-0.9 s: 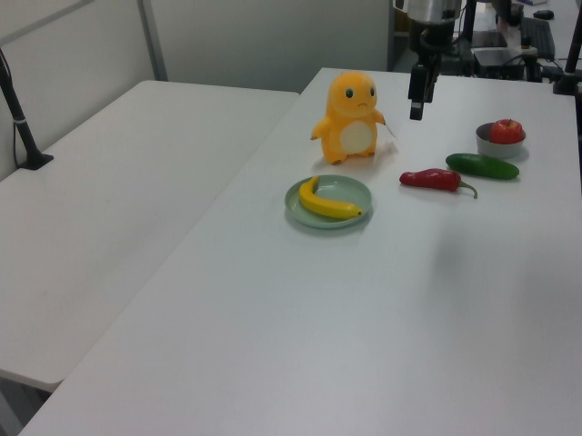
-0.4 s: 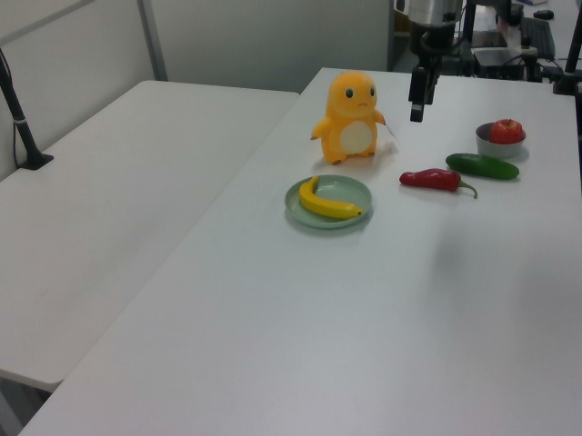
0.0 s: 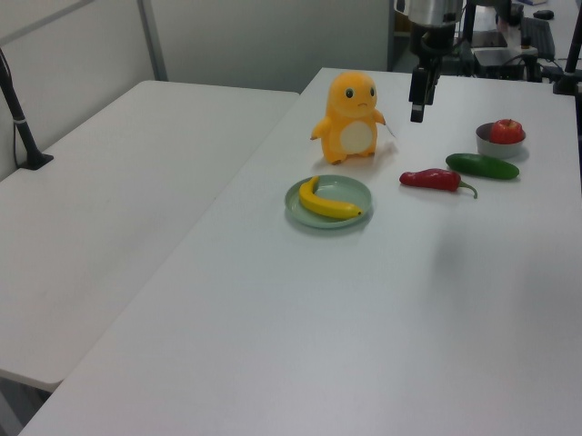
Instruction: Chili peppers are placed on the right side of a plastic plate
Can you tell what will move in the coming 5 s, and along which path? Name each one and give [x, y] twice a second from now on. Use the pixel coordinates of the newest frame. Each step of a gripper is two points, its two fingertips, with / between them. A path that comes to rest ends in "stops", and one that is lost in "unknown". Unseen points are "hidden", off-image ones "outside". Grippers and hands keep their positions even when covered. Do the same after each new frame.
red chili pepper: [435, 180] [435, 180] [435, 180] [435, 180] [435, 180] [435, 180] [435, 180] [435, 180] [432, 180] [427, 173] [422, 160]
gripper: [427, 105]/[417, 121] [428, 106]/[418, 122] [439, 108]/[427, 124] [444, 113]/[432, 129] [448, 124]/[435, 142] [446, 141]/[435, 162] [443, 153]/[433, 174] [437, 166]/[428, 186] [432, 172]/[428, 182] [428, 167]/[424, 177] [423, 153]/[418, 163]

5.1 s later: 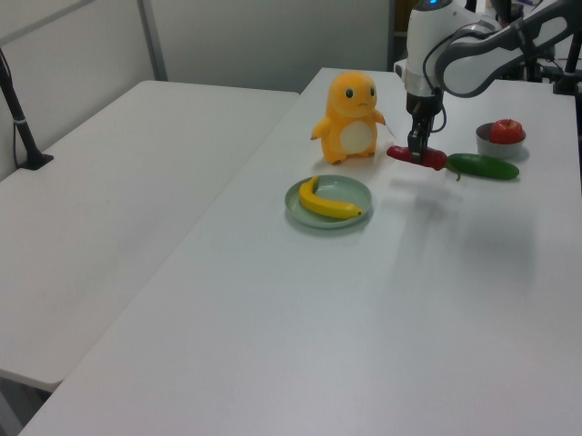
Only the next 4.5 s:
red chili pepper: [421, 158] [408, 155] [392, 147] [366, 140] [355, 144] [350, 152] [339, 159] [332, 172] stops
gripper: [422, 152]/[418, 161] [410, 146]/[406, 156] [395, 142]/[390, 151] [369, 134]/[363, 143] [358, 137]/[353, 147] [354, 146]/[349, 156] [345, 146]/[337, 159] [351, 137]/[337, 158] [384, 104]/[368, 125] [410, 98]/[395, 117]

